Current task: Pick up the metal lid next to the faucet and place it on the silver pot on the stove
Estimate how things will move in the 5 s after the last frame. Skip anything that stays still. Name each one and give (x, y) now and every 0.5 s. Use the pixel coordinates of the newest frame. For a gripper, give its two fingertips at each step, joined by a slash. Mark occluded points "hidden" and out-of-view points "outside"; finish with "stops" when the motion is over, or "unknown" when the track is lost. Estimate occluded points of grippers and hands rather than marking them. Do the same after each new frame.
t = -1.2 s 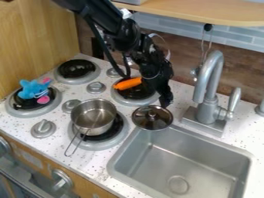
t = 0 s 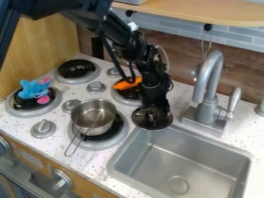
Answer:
round metal lid: (152, 118) (154, 118) (156, 118) (158, 117) (171, 97) (156, 85) (138, 82) (115, 92) (98, 99) (93, 102) (91, 111)
black robot gripper: (165, 119)/(146, 108) (161, 119)/(149, 112) (158, 120)/(152, 115) (160, 119)/(155, 115) (173, 98)/(167, 94) (159, 88)/(153, 84) (141, 86)/(135, 82) (117, 95)/(111, 92) (100, 102)/(94, 98) (94, 107)/(89, 102) (92, 114)/(86, 110)

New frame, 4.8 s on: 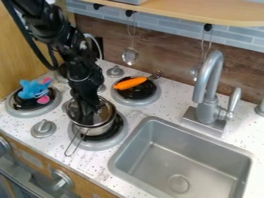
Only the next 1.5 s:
black robot gripper: (92, 114)/(86, 110) (93, 115)/(87, 111) (93, 116)/(85, 110) (97, 117)/(83, 106)

